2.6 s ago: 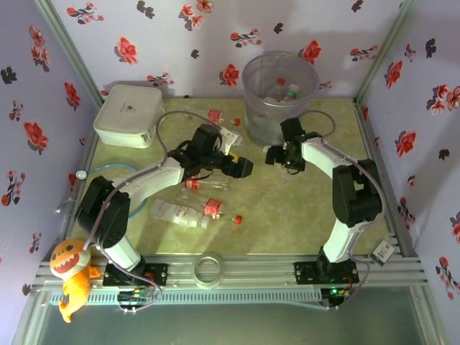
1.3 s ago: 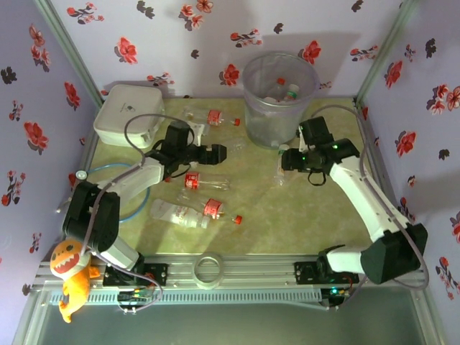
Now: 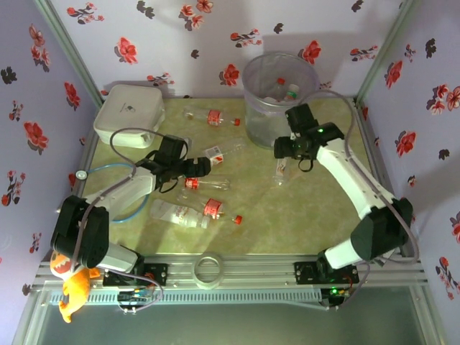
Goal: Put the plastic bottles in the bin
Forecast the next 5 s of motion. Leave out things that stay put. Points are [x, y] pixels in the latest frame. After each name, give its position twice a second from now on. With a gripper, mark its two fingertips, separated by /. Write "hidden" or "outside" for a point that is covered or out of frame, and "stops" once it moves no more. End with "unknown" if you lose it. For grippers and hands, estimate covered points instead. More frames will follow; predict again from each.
clear bottle with green label: [282, 165] [282, 165] [282, 165] [291, 145] [302, 85] [298, 65] [291, 82] [283, 99] [279, 104] stops
robot's left gripper: [184, 168]/[206, 166] [183, 168]/[206, 166] [183, 168]/[206, 166] [183, 169]/[206, 166] [184, 169]/[207, 167] [185, 168]/[208, 165] [185, 168]/[208, 165] [185, 168]/[208, 166] [188, 164]/[211, 162] [194, 152]/[216, 154] [207, 138]/[225, 147]
robot's right gripper: [281, 151]/[303, 151] [272, 164]/[291, 166] [277, 168]/[289, 170] [282, 151]/[296, 153] [291, 89]/[306, 91] [290, 69]/[304, 72] [287, 86]/[301, 88] [281, 92]/[299, 95] [283, 75]/[305, 78] [292, 90]/[320, 92] [301, 136]/[329, 141]

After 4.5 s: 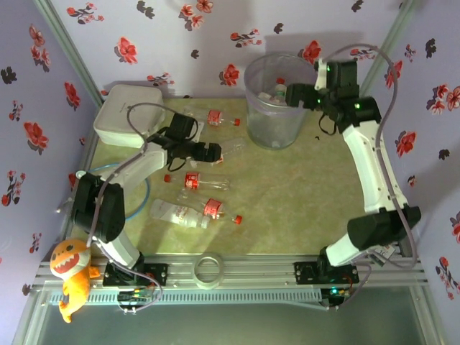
white-capped bottle with red and white label: [218, 152] [218, 152] [218, 152] [217, 148] [216, 143] [220, 143] [231, 148] [239, 151] [248, 144] [272, 108] [293, 68]
robot's left gripper: [194, 151]/[217, 153] [207, 138]/[225, 147] [212, 149]/[226, 159] [213, 155]/[221, 161] [211, 152]/[218, 158] [206, 135]/[216, 140] [226, 156]/[235, 158] [234, 155]/[243, 157] [229, 151]/[246, 159] [211, 148]/[228, 156] [213, 151]/[229, 156]
robot's right gripper: [292, 93]/[320, 95] [302, 138]/[330, 142] [305, 157]/[332, 163] [305, 158]/[331, 165] [304, 159]/[329, 166] [266, 149]/[284, 157] [243, 136]/[259, 144] [237, 133]/[252, 141] [241, 134]/[252, 140] [278, 83]/[291, 90] [304, 48]/[313, 59]

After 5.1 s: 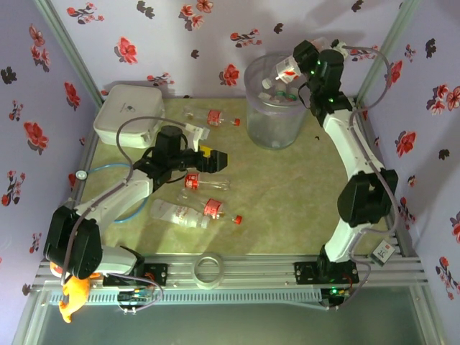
white-capped bottle with red and white label: [296, 63] [285, 69] [274, 76] [269, 79] [269, 84] [268, 89] stops
robot's left gripper: [213, 151]/[229, 157] [213, 151]/[229, 157] [212, 153]/[229, 159] [213, 154]/[229, 159] [213, 154]/[229, 159] [212, 156]/[228, 161] [211, 156]/[227, 161] [200, 136]/[220, 138] [188, 153]/[210, 162] [156, 174]/[179, 168] [144, 185]/[164, 172]
robot's right gripper: [303, 45]/[312, 57] [286, 59]/[298, 73] [286, 63]/[305, 77] [289, 38]/[304, 43] [274, 67]/[285, 69] [268, 82]/[279, 84] [268, 64]/[283, 67] [278, 67]/[296, 70] [288, 118]/[306, 120] [235, 173]/[250, 162] [206, 187]/[217, 170]

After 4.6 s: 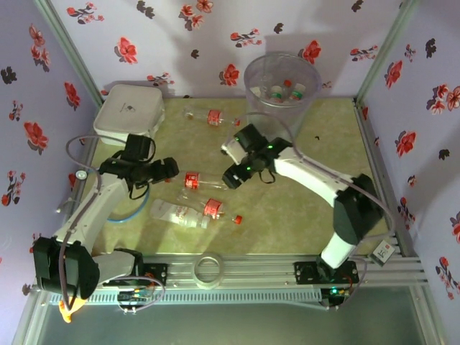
red-capped cola bottle: [198, 181] [198, 181] [198, 181] [199, 177] [205, 159] [224, 117] [281, 64] [290, 70] [287, 86] stops
frosted bottle with white label: [180, 215] [179, 216] [178, 218] stops
robot's left gripper: [151, 178]/[173, 170] [145, 185]/[165, 173] [148, 183]/[167, 170] [150, 184]/[169, 171] [151, 183]/[170, 171] [154, 183]/[172, 171] [158, 181]/[176, 169] [161, 178]/[179, 166] stops
robot's right gripper: [228, 181]/[241, 167] [204, 187]/[214, 170] [202, 193]/[211, 178] [203, 190]/[212, 178] [203, 169]/[212, 158] [226, 128]/[237, 119] [287, 68]/[302, 66] [288, 73]/[301, 72] [280, 85]/[302, 83] [288, 61]/[302, 60] [281, 75]/[294, 74]

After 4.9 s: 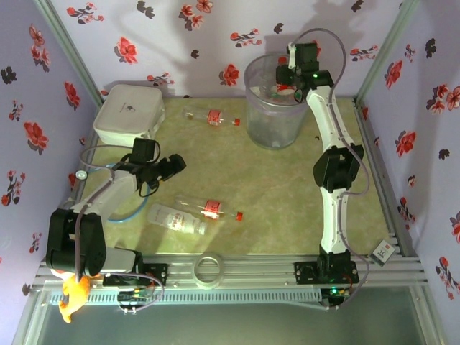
red-capped cola bottle: [208, 208] [208, 208] [208, 208] [207, 210] [206, 211] [207, 207] [208, 199] [210, 191] [199, 173] [191, 159] [197, 158]
robot's left gripper: [164, 178]/[182, 166] [171, 172]/[193, 166] [203, 181]/[221, 199] [212, 195]/[218, 219] [212, 203]/[215, 224] [214, 203]/[217, 223] [218, 197]/[220, 213] [221, 187]/[224, 201] [220, 149]/[229, 163] [188, 148]/[201, 145] [194, 149]/[201, 139]
robot's right gripper: [281, 75]/[294, 74] [280, 72]/[299, 71] [289, 92]/[310, 92] [293, 119]/[313, 119] [296, 123]/[317, 124] [300, 124]/[321, 125] [306, 125]/[327, 127] [309, 127]/[331, 130] [299, 137]/[318, 138] [245, 161]/[261, 156] [202, 174]/[219, 169]

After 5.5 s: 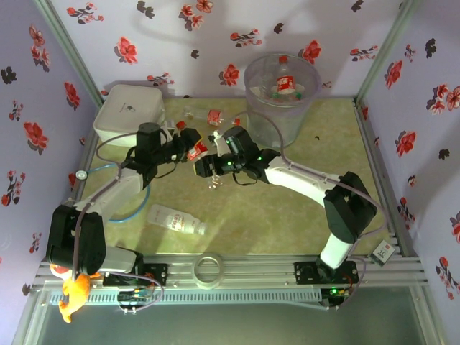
red-capped cola bottle: [201, 155] [217, 133] [233, 116] [248, 101] [264, 86] [271, 80] [273, 81] stops
robot's left gripper: [197, 146]/[203, 136] [191, 144]/[200, 129] [171, 156]/[184, 141] [164, 174]/[180, 159] [162, 178]/[179, 162] [163, 176]/[179, 161] [163, 176]/[179, 161] [155, 186]/[175, 170] [149, 212]/[169, 192] [154, 226]/[170, 204] [161, 227]/[176, 206]
robot's right gripper: [196, 168]/[208, 166] [205, 159]/[214, 157] [265, 82]/[277, 80] [272, 71]/[282, 70] [266, 82]/[284, 78] [272, 67]/[286, 64] [270, 78]/[280, 77] [266, 79]/[286, 76] [267, 87]/[290, 83] [265, 116]/[288, 112] [267, 129]/[289, 124]

